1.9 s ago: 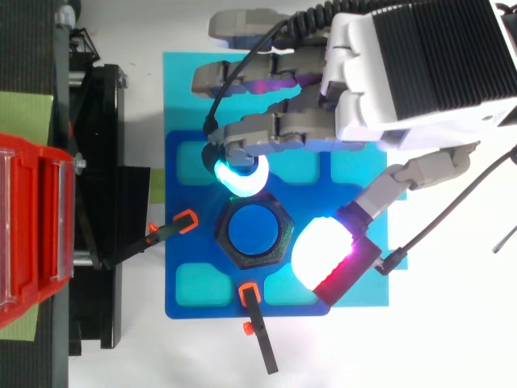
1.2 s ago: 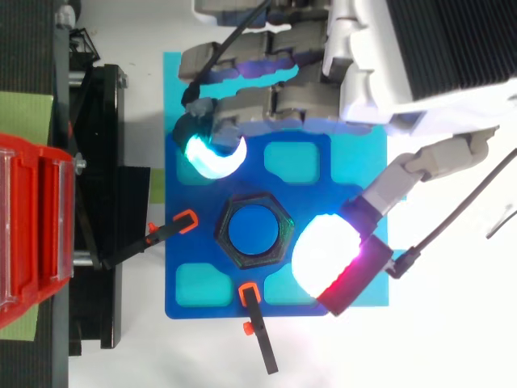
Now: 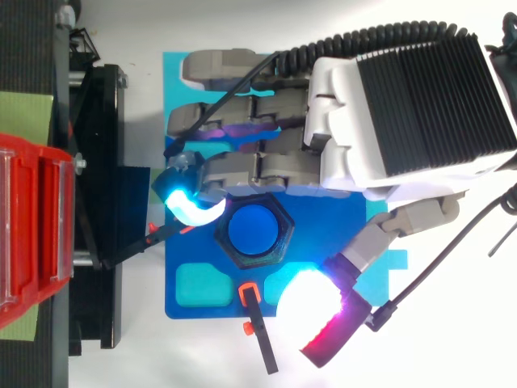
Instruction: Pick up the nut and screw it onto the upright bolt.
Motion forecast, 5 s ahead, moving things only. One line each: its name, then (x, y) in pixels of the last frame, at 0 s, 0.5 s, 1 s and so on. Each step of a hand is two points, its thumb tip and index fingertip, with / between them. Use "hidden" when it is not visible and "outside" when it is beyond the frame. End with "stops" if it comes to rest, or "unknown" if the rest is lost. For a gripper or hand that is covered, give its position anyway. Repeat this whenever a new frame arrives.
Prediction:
robot hand with glowing fingertips: (298, 328)/(190, 208) (304, 316)/(203, 202) (304, 291)/(229, 188) (305, 265)/(255, 174) (310, 248)/(268, 160) (317, 244)/(221, 136) (307, 282)/(210, 175) (299, 296)/(195, 185) (304, 297)/(196, 192) (305, 298)/(199, 194) (308, 290)/(219, 188)

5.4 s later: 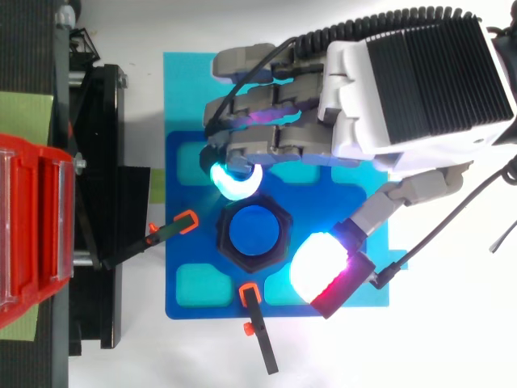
robot hand with glowing fingertips: (309, 284)/(236, 183) (311, 260)/(259, 172) (310, 269)/(213, 161) (299, 301)/(180, 183) (287, 316)/(174, 199) (291, 308)/(188, 196) (296, 300)/(203, 193) (300, 288)/(221, 187) (305, 265)/(242, 174) (314, 255)/(243, 163) (309, 279)/(224, 180)

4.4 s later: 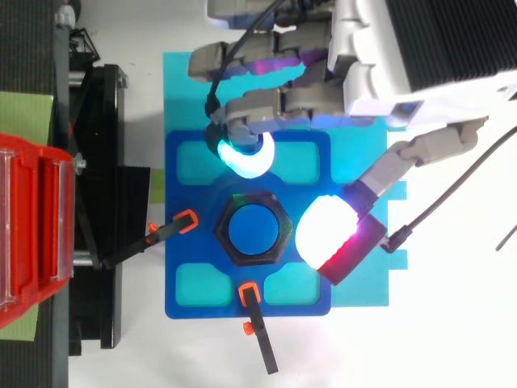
robot hand with glowing fingertips: (315, 250)/(246, 160) (310, 274)/(228, 177) (305, 298)/(209, 194) (301, 316)/(196, 207) (303, 311)/(204, 205) (305, 294)/(224, 192) (308, 277)/(244, 180) (306, 287)/(223, 180) (297, 308)/(197, 195) (283, 325)/(184, 218) (278, 330)/(181, 226)

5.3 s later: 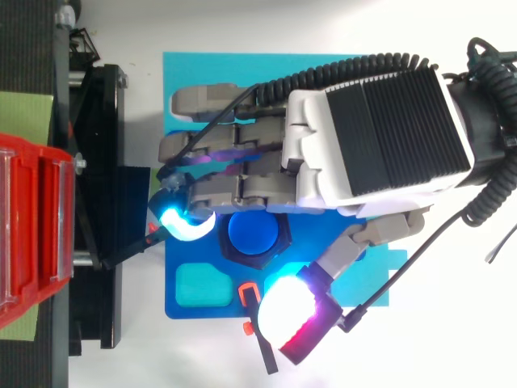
robot hand with glowing fingertips: (278, 328)/(183, 225) (283, 304)/(201, 204) (288, 285)/(221, 188) (290, 276)/(234, 188) (291, 279)/(200, 173) (285, 294)/(194, 188) (280, 310)/(188, 203) (278, 318)/(189, 212) (282, 313)/(200, 210) (285, 296)/(214, 198) (293, 268)/(240, 180)

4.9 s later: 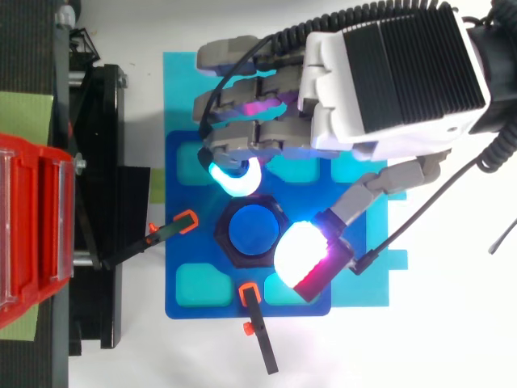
robot hand with glowing fingertips: (292, 270)/(237, 180) (298, 258)/(251, 177) (301, 258)/(249, 178) (298, 274)/(222, 184) (290, 299)/(203, 200) (286, 313)/(196, 213) (287, 307)/(201, 210) (291, 287)/(218, 195) (294, 267)/(234, 179) (295, 265)/(237, 179) (296, 264)/(240, 178)

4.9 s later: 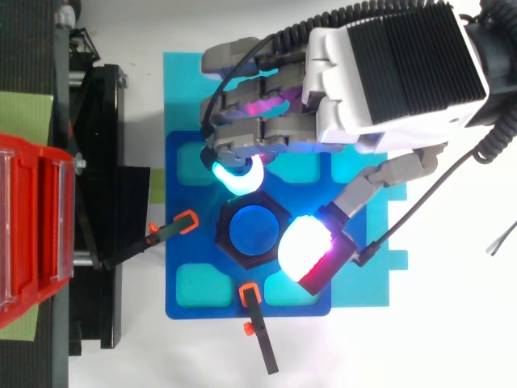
robot hand with glowing fingertips: (296, 264)/(239, 178) (297, 262)/(244, 177) (299, 259)/(249, 176) (298, 256)/(232, 170) (295, 271)/(205, 177) (290, 292)/(199, 195) (295, 292)/(201, 199) (296, 287)/(212, 196) (301, 272)/(218, 191) (306, 262)/(223, 187) (309, 254)/(231, 179)

